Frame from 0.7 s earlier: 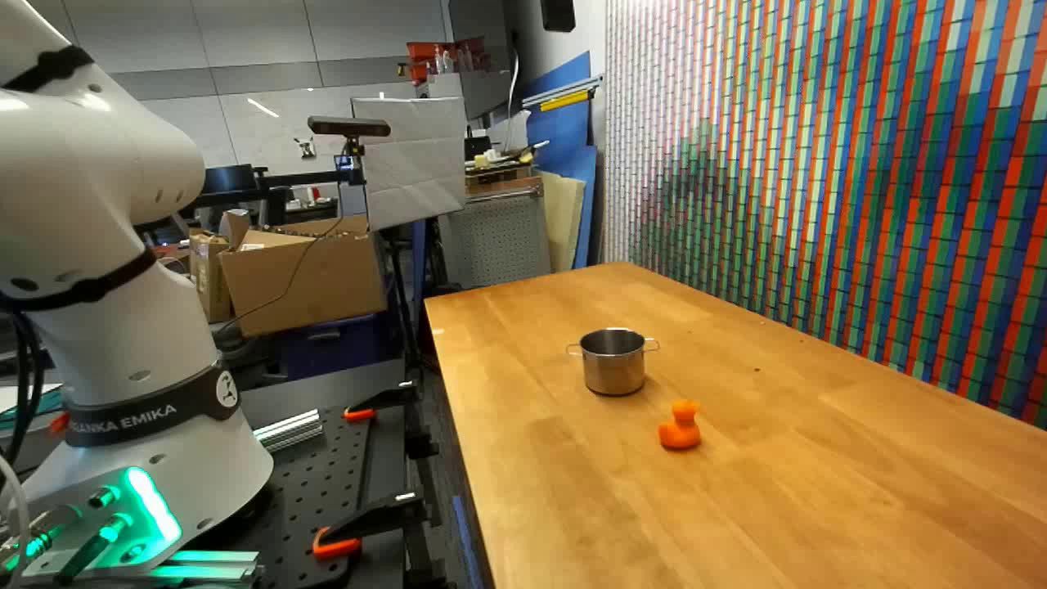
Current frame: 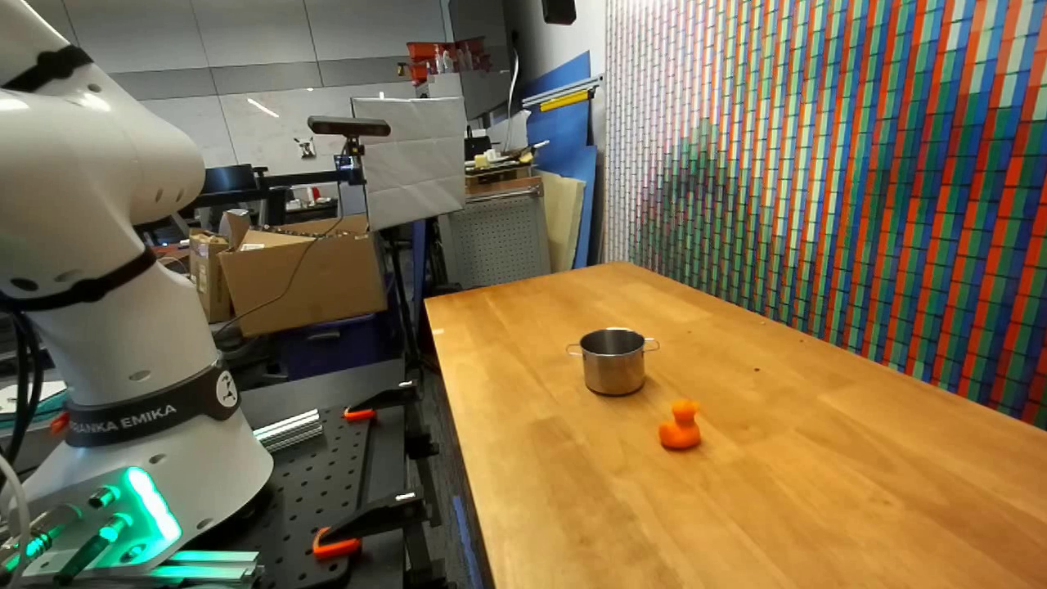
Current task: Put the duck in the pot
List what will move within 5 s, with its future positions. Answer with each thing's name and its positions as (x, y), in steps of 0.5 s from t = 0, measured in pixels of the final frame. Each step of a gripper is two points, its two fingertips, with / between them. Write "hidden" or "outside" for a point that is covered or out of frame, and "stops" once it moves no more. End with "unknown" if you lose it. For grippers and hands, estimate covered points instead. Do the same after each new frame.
orange toy duck: (681, 427) (681, 427) (681, 427) (681, 427) (681, 427) (681, 427) (681, 427) (680, 427) (677, 424) (673, 419) (659, 370)
gripper: outside/(565, 15) outside/(575, 17) outside/(675, 27) (763, 166)/(689, 173) (698, 313)/(638, 294) (712, 360)/(651, 335) (689, 427)/(636, 391) (676, 454)/(629, 415) (706, 454)/(660, 420) (686, 441)/(665, 425) (678, 408)/(658, 394)

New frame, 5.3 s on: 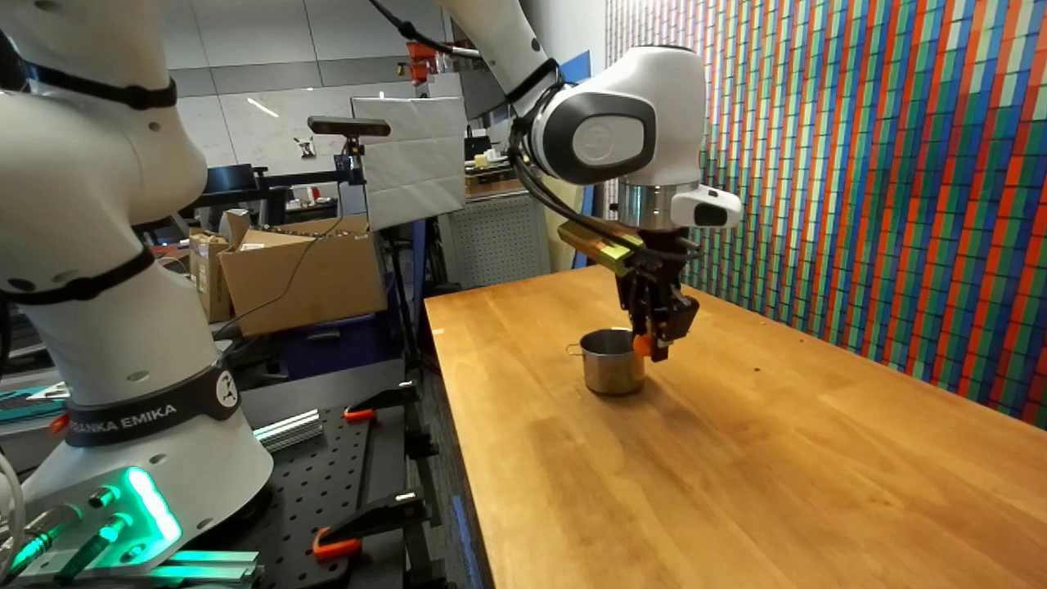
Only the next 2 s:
orange toy duck: (649, 337) (618, 322) hidden hidden hidden
gripper: (659, 360)/(641, 346) (621, 344)/(606, 329) (630, 339)/(603, 315) (692, 309)/(642, 293) (664, 294)/(613, 280)

